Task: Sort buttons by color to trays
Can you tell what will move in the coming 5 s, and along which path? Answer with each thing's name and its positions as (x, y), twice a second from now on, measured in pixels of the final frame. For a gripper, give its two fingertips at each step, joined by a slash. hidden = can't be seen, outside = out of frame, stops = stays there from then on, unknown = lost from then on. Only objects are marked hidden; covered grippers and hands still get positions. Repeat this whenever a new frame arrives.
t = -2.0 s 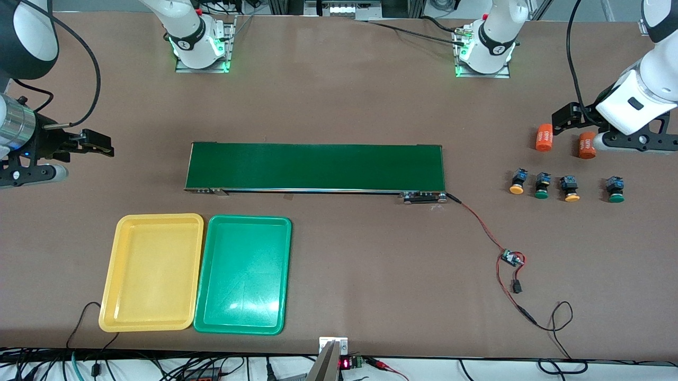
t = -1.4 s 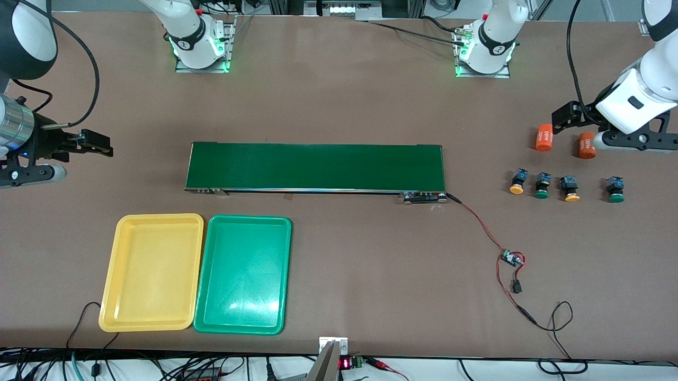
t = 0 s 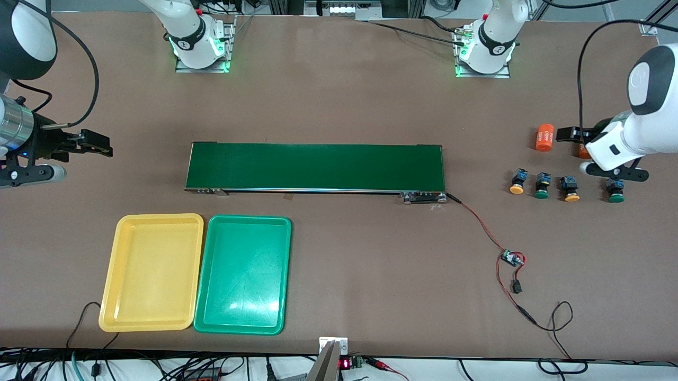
orange cylinder: (587, 145) (587, 145) (587, 145) (593, 148) (599, 150) (593, 158) (577, 169) hidden hidden hidden (407, 159)
robot's left gripper: (559, 138)/(594, 143) (587, 144)/(618, 149) (595, 142)/(623, 147) (579, 147)/(603, 153) (581, 146)/(593, 151) (600, 154)/(612, 163) (555, 165)/(563, 179) (484, 163)/(487, 179) (433, 159)/(434, 174) (415, 155)/(415, 171) (429, 145)/(432, 174)
robot's right gripper: (70, 158)/(110, 153) (70, 158)/(110, 153) (69, 160)/(109, 155) (74, 173)/(114, 169) (96, 184)/(134, 180) (105, 175)/(141, 172) (131, 167)/(166, 166) (135, 163)/(169, 164) (135, 155)/(169, 155) stops

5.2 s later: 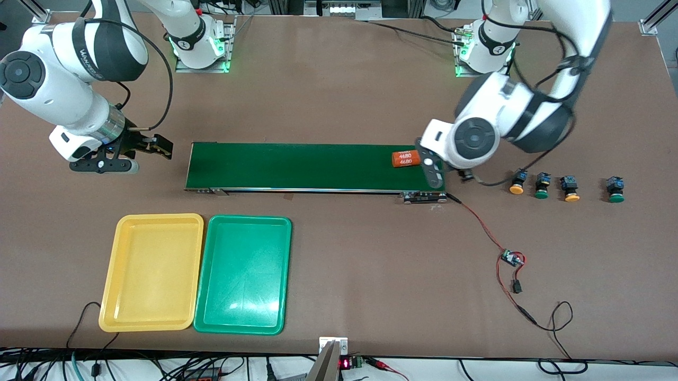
orange cylinder: (407, 159) (401, 165) (394, 166) (388, 166) (382, 165) (376, 165) (369, 165) (363, 165) (356, 164) (349, 164) (342, 164)
robot's left gripper: (449, 141)/(460, 171) (491, 155)/(521, 176) (522, 178)/(556, 192) (521, 184)/(553, 191) (514, 185)/(542, 191) (506, 180)/(532, 186) (509, 179)/(519, 181) (514, 178)/(523, 180) (483, 168)/(494, 169) (449, 159)/(459, 159) (412, 161)/(422, 160)

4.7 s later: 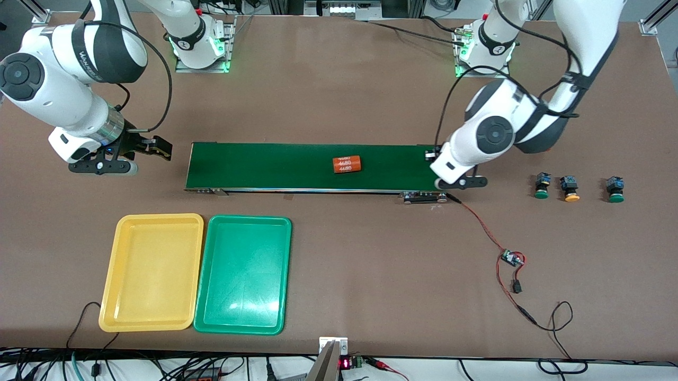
orange cylinder: (346, 164) (340, 164) (334, 164) (327, 164) (320, 164) (313, 164) (306, 164) (300, 164) (294, 164) (287, 164) (281, 163)
yellow push button: hidden hidden (407, 167) (401, 166) (394, 166) (387, 166) (381, 166) (375, 166) (369, 166) (362, 166) (356, 166)
yellow push button: (570, 189) (570, 189) (570, 189) (570, 189) hidden (570, 189) (570, 189) (570, 189) (569, 191) (567, 190) (496, 179)
robot's left gripper: (433, 159)/(443, 158) (406, 162)/(416, 162) (404, 167)/(430, 166) (453, 168)/(485, 163) (531, 187)/(564, 183) (566, 192)/(596, 191) (561, 193)/(588, 193) (557, 189)/(581, 190) (560, 189)/(572, 190) (560, 187)/(574, 189) (488, 176)/(501, 178)
robot's right gripper: (134, 157)/(167, 158) (134, 157)/(168, 158) (134, 157)/(168, 158) (134, 157)/(168, 158) (134, 158)/(168, 158) (134, 158)/(168, 158) (135, 158)/(169, 158) (153, 156)/(186, 158) (200, 156)/(233, 158) (208, 160)/(240, 162) (223, 158)/(255, 158)

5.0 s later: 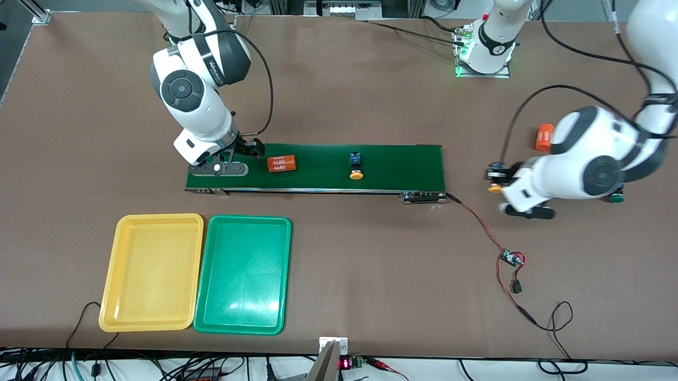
orange cylinder: (281, 163) (275, 163) (268, 163) (262, 163) (256, 163) (250, 163) (244, 163) (237, 163) (231, 163) (224, 163) (218, 163)
yellow push button: (356, 166) (349, 166) (343, 166) (337, 166) (331, 166) (324, 166) (318, 166) (311, 166) hidden hidden hidden
yellow push button: (496, 179) (423, 168) (410, 167) (401, 166) (395, 166) (389, 166) (382, 166) (376, 166) (369, 166) (363, 165) (356, 165)
green push button: hidden (542, 185) (542, 185) (542, 185) (542, 185) (542, 185) (542, 185) (542, 185) (540, 187) (538, 190) (496, 183)
robot's left gripper: (487, 176)/(501, 178) (415, 170)/(428, 170) (399, 165)/(413, 165) (409, 170)/(438, 167) (474, 178)/(507, 175) (536, 183)/(568, 185) (542, 183)/(570, 188) (534, 185)/(560, 190) (534, 183)/(547, 186) (538, 189)/(547, 192) (487, 177)/(497, 180)
robot's right gripper: (223, 158)/(255, 158) (229, 157)/(260, 157) (232, 160)/(264, 160) (232, 158)/(263, 158) (231, 159)/(261, 159) (249, 158)/(279, 160) (264, 155)/(293, 158) (272, 154)/(301, 155) (278, 157)/(307, 159) (280, 159)/(308, 162) (289, 164)/(300, 165)

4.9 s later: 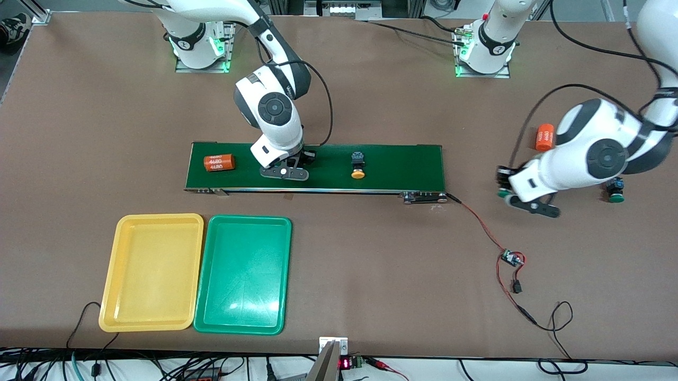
orange cylinder: (218, 163) (213, 162) (208, 162) (202, 162) (196, 162) (190, 162) (179, 167) (165, 178) hidden hidden hidden
yellow push button: hidden hidden (204, 209) (145, 229) (118, 248) (119, 258) (125, 261) (137, 263) stops
yellow push button: (357, 165) (351, 165) (345, 165) (340, 165) (334, 165) (328, 165) (322, 165) (316, 165) (310, 165) (305, 164) (299, 164)
green push button: (505, 184) (441, 173) (414, 169) (407, 168) (401, 167) (396, 167) (390, 167) (384, 167) (378, 167) (372, 167) (366, 167)
robot's left gripper: (499, 180)/(509, 183) (434, 171)/(445, 172) (410, 170)/(420, 170) (399, 165)/(416, 164) (407, 177)/(436, 174) (463, 179)/(496, 175) (551, 185)/(581, 183) (607, 180)/(638, 182) (613, 185)/(642, 191) (606, 188)/(628, 193) (606, 187)/(616, 189)
robot's right gripper: (288, 163)/(301, 165) (279, 170)/(290, 171) (201, 203)/(213, 205) (128, 220)/(140, 222) (118, 247)/(129, 249) (114, 254)/(125, 255) (125, 258)/(135, 259) (131, 259)/(148, 260) (133, 258)/(163, 259) (156, 228)/(185, 232) (189, 192)/(220, 194)

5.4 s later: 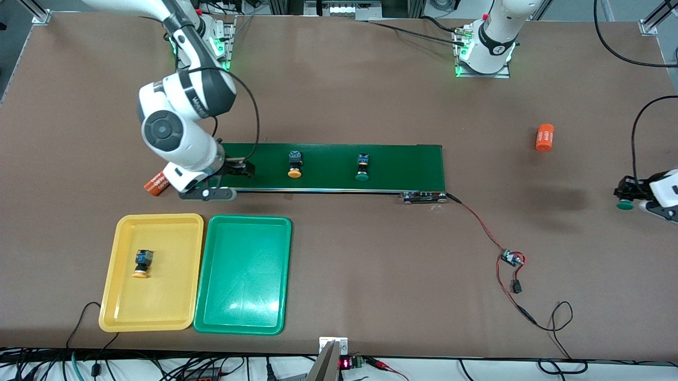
yellow push button: (295, 164) (288, 164) (282, 164) (276, 164) hidden hidden hidden (214, 206) (179, 239) (165, 260) (164, 266)
green push button: (362, 167) (355, 167) (349, 167) (343, 167) (337, 167) (331, 166) (325, 166) (318, 166) (312, 166) (306, 166) (300, 166)
green push button: (626, 195) (615, 200) (554, 203) (467, 193) hidden hidden hidden (380, 162) (374, 162) (367, 162) (361, 162)
robot's left gripper: (617, 193)/(627, 197) (607, 196)/(617, 201) (547, 197)/(558, 201) (462, 186)/(474, 188) (405, 178)/(415, 178) (385, 161)/(395, 161) (386, 166)/(408, 166) (449, 165)/(483, 164) (515, 163)/(548, 164) (541, 144)/(570, 148) (537, 137)/(563, 144)
robot's right gripper: (217, 175)/(248, 175) (238, 166)/(269, 166) (252, 161)/(281, 162) (254, 159)/(282, 160) (256, 159)/(283, 160) (261, 162)/(273, 162) (250, 171)/(264, 172) (204, 205)/(219, 205) (167, 243)/(182, 243) (159, 261)/(173, 261) (148, 263)/(175, 263)

